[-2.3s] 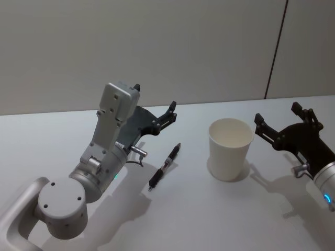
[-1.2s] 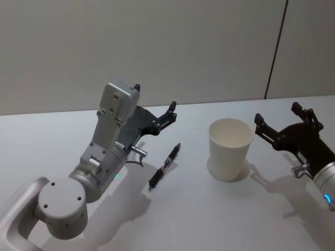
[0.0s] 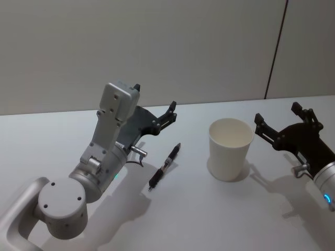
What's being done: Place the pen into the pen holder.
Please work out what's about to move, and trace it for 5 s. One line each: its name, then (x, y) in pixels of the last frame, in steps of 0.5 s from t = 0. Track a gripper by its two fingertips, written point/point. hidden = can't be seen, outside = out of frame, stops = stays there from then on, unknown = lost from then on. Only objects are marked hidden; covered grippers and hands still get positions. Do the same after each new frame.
robot's right gripper: (257, 116)/(293, 105) (258, 116)/(293, 105) (266, 114)/(301, 99) (286, 111)/(321, 97) (303, 111)/outside (309, 111)/outside stops

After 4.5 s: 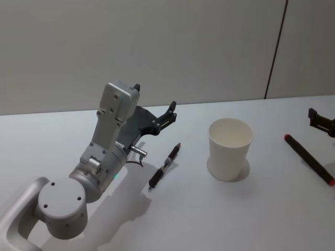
robot's right gripper: (311, 111)/outside (310, 111)/outside (292, 102)/(325, 89) (293, 101)/(324, 87) (307, 116)/outside (302, 133)/(332, 121) (290, 140)/(320, 128) (281, 143)/(311, 132) (275, 148)/(304, 137) (273, 150)/(302, 140) (274, 150)/(297, 142)

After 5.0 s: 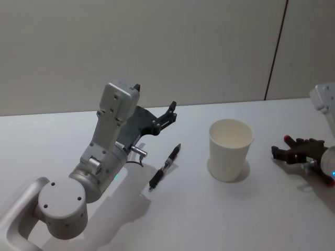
black marker with red ends: (309, 161) (309, 161) (308, 161) (308, 161) (307, 162) (306, 163) (304, 165) (304, 165) (304, 165) (297, 139) (290, 113)
robot's right gripper: (274, 150)/(297, 142) (276, 150)/(296, 143) (277, 150)/(295, 144) (279, 150)/(293, 145) (280, 149)/(292, 145) (282, 149)/(291, 146) (284, 149)/(290, 146) (284, 149)/(290, 147) (284, 148)/(290, 146) (276, 130)/(281, 128) (270, 96)/(276, 94)

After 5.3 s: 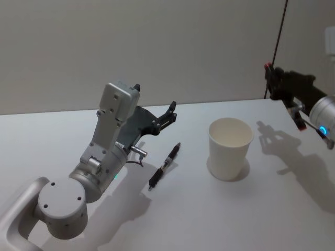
black marker with red ends: (285, 97) (272, 62) (262, 55) (258, 64) (244, 74) (233, 85) (231, 99) (228, 107) (229, 111) (237, 111) (246, 112)
white paper cup: (230, 149) (230, 149) (230, 149) (230, 149) (230, 149) (230, 149) (230, 149) (230, 149) (229, 148) (237, 152) (244, 155)
robot's right gripper: (268, 73)/(275, 71) (261, 31)/(268, 29) (249, 13)/(256, 11) (248, 31)/(255, 29) (234, 44)/(240, 42) (223, 55)/(229, 53) (220, 71)/(225, 70) (217, 79)/(223, 77) (217, 84)/(223, 83) (226, 82)/(232, 80) (235, 82)/(241, 81)

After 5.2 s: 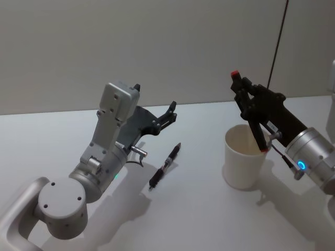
black marker with red ends: (249, 112) (250, 121) (248, 138) (249, 143) (251, 144) stops
white paper cup: (246, 156) (250, 159) (252, 159) stops
robot's right gripper: (236, 82)/(242, 81) (237, 92)/(242, 91) (238, 101)/(244, 99) (231, 105)/(250, 99) (229, 103)/(259, 95) (265, 66)/(296, 59) (303, 63)/(334, 59) (322, 79)/outside (329, 84)/outside (330, 86)/outside (331, 86)/outside

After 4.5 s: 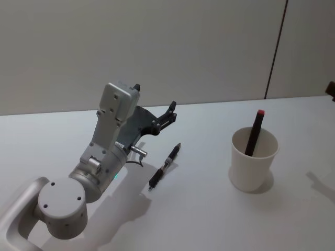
robot's left gripper: (139, 88)/(172, 105) (139, 88)/(172, 105) (139, 88)/(172, 105) (140, 88)/(173, 105) (146, 97)/(175, 111) (142, 109)/(170, 122) (153, 114)/(180, 129) (160, 114)/(188, 129) (162, 121)/(189, 136) (165, 141)/(192, 157) (159, 154)/(187, 172)

